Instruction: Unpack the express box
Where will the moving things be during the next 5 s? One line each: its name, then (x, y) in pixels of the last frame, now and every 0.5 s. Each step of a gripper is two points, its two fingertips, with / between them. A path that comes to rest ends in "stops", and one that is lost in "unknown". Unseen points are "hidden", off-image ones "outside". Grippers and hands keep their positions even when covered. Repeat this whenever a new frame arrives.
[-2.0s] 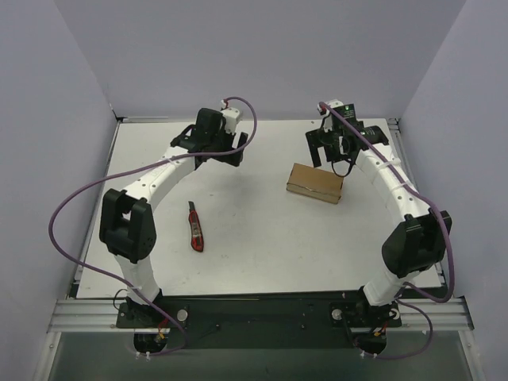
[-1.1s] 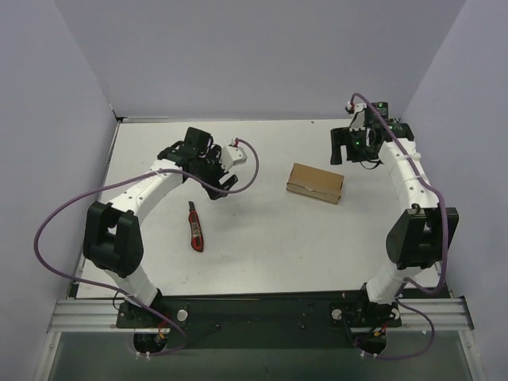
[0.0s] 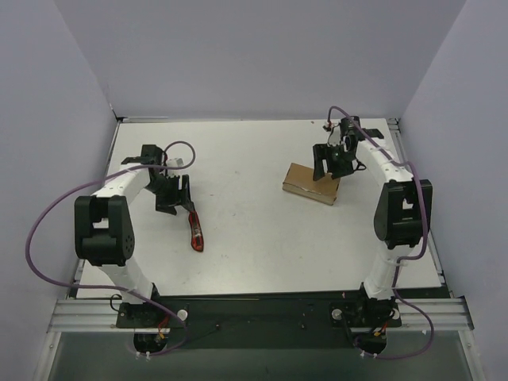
red utility knife: (195, 228) (195, 228) (200, 229) (206, 229) (213, 229) (217, 229) (217, 229) (218, 229) (220, 224) (223, 200) (252, 161)
robot's left gripper: (176, 214)/(194, 211) (189, 230)/(203, 228) (204, 228)/(215, 231) (188, 229)/(191, 231) (199, 238)/(201, 242) (207, 237)/(209, 247) (214, 210)/(213, 234) (218, 212)/(211, 232) (216, 222)/(214, 226) (216, 198)/(217, 207) (245, 153)/(250, 163)
robot's right gripper: (315, 179)/(330, 178) (319, 170)/(335, 170) (322, 171)/(339, 169) (321, 170)/(339, 168) (316, 174)/(333, 172) (314, 176)/(331, 174) (314, 174)/(337, 172) (318, 177)/(341, 175) (317, 177)/(341, 173) (292, 161)/(311, 155) (267, 146)/(279, 146)

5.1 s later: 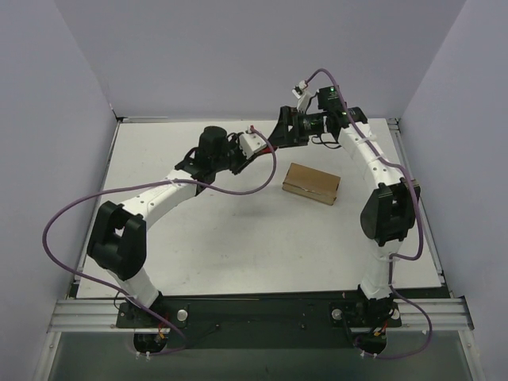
brown cardboard box: (311, 183) (311, 183) (311, 183) (311, 183) (311, 183) (311, 183) (311, 183) (311, 183) (306, 188) (302, 191) (302, 191)
red utility knife: (258, 152) (268, 148) (273, 145) (275, 143) (275, 143) (275, 143) (297, 138) (335, 155) (334, 161) (335, 149) (312, 160)
robot's left gripper: (247, 150)/(253, 159) (252, 151)/(258, 159) (256, 148)/(263, 156) (260, 146)/(266, 154) (259, 145)/(266, 153) (259, 144)/(267, 151) (239, 149)/(253, 162) (230, 165)/(242, 175) (234, 171)/(245, 181) (247, 170)/(257, 177) (269, 163)/(279, 167)
robot's right gripper: (264, 146)/(275, 147) (262, 146)/(271, 146) (261, 146)/(268, 146) (262, 146)/(268, 146) (262, 146)/(267, 146) (263, 147)/(265, 147) (306, 134)/(309, 134) (338, 154)/(341, 152) (325, 169)/(328, 167) (329, 150)/(333, 148) (306, 163)/(309, 162)

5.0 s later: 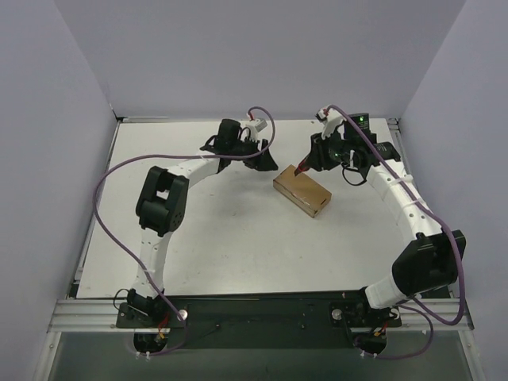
red utility knife: (311, 160) (301, 168) (293, 168) (295, 168) (300, 165) (301, 164) (289, 173) (288, 175) stops
robot's left gripper: (269, 163)/(279, 167) (275, 173)/(285, 176) (274, 173)/(284, 175) (274, 173)/(284, 175) (266, 182)/(274, 182) (269, 157)/(272, 158) (283, 171)/(283, 171) (284, 174)/(284, 174) stops
robot's right gripper: (306, 163)/(309, 162) (295, 175)/(298, 173) (284, 174)/(286, 171) (282, 174)/(285, 171) (302, 165)/(305, 163) (293, 166)/(296, 163) (282, 176)/(284, 173) (280, 180)/(282, 176) (279, 185)/(281, 181) (278, 178)/(280, 175) (278, 181)/(280, 177)

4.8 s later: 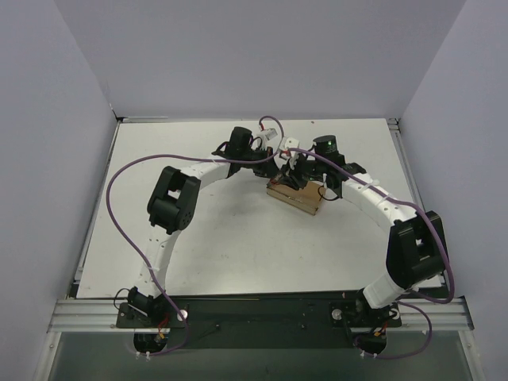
brown cardboard box: (296, 191) (296, 191) (297, 191) (300, 191) (302, 191) (292, 200) (282, 206) stops
red utility knife: (287, 177) (287, 177) (294, 181) (303, 185) (312, 188) (304, 197) (288, 199) (285, 198) (290, 199) (297, 201) (304, 203)
robot's left gripper: (284, 176)/(284, 176) (284, 177)/(284, 177) (284, 177)/(284, 177) (284, 177)/(284, 177) (284, 178)/(284, 178) (282, 173)/(282, 173) (273, 171)/(273, 171) (266, 192)/(266, 192) stops
robot's right gripper: (278, 180)/(280, 177) (279, 182)/(281, 179) (288, 186)/(289, 182) (297, 190)/(298, 187) (310, 193)/(311, 189) (299, 202)/(299, 198) (279, 206)/(279, 202) (280, 203)/(281, 199) (286, 205)/(286, 201) (293, 206)/(294, 202) (301, 208)/(301, 204)

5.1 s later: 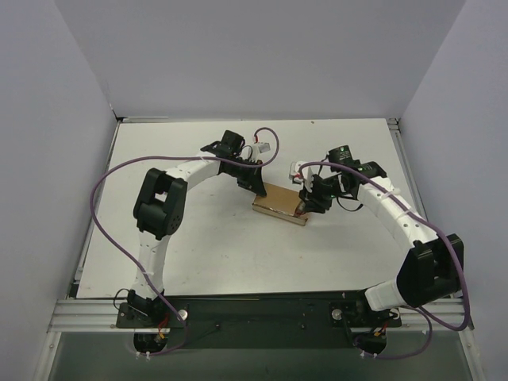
red utility knife: (306, 204) (314, 205) (313, 187) (339, 169) (352, 166) (351, 168) (347, 172) (344, 177) (344, 182) (342, 180) (340, 174)
robot's left gripper: (266, 194)/(266, 194) (266, 194)/(266, 194) (269, 189)/(270, 189) (265, 156)/(271, 162) (273, 178)/(278, 184) (247, 197)/(254, 201) (260, 185)/(266, 190) (266, 195)/(271, 200) (267, 190)/(271, 193) (262, 191)/(266, 193) (239, 171)/(251, 174)
robot's right gripper: (303, 209)/(304, 205) (312, 211)/(312, 207) (308, 191)/(310, 188) (331, 171)/(335, 170) (351, 168)/(355, 168) (348, 171)/(353, 170) (342, 171)/(347, 170) (339, 180)/(343, 180) (339, 183)/(343, 182) (337, 185)/(341, 184) (335, 183)/(339, 182)

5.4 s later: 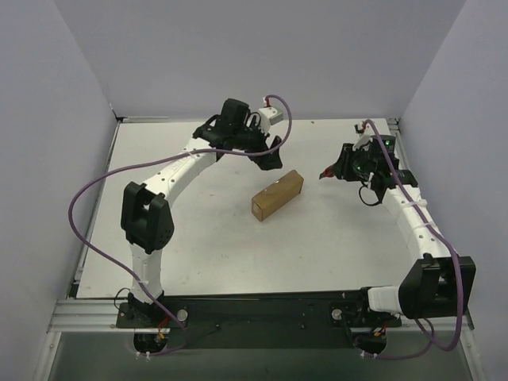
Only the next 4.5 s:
brown cardboard box: (278, 195) (278, 195) (276, 196) (270, 204) stops
red utility knife: (337, 169) (340, 168) (340, 171) (335, 171) (329, 167) (318, 168) (306, 175) (304, 177) stops
robot's left gripper: (268, 150)/(282, 165) (274, 173)/(288, 191) (272, 178)/(285, 193) (268, 198)/(277, 210) (265, 193)/(274, 199) (274, 183)/(283, 188) stops
robot's right gripper: (332, 170)/(336, 170) (337, 168)/(340, 168) (336, 171)/(340, 172) (331, 173)/(334, 174) (327, 166)/(330, 166) (311, 169)/(316, 167) (299, 176)/(303, 175) (298, 179)/(302, 177) stops

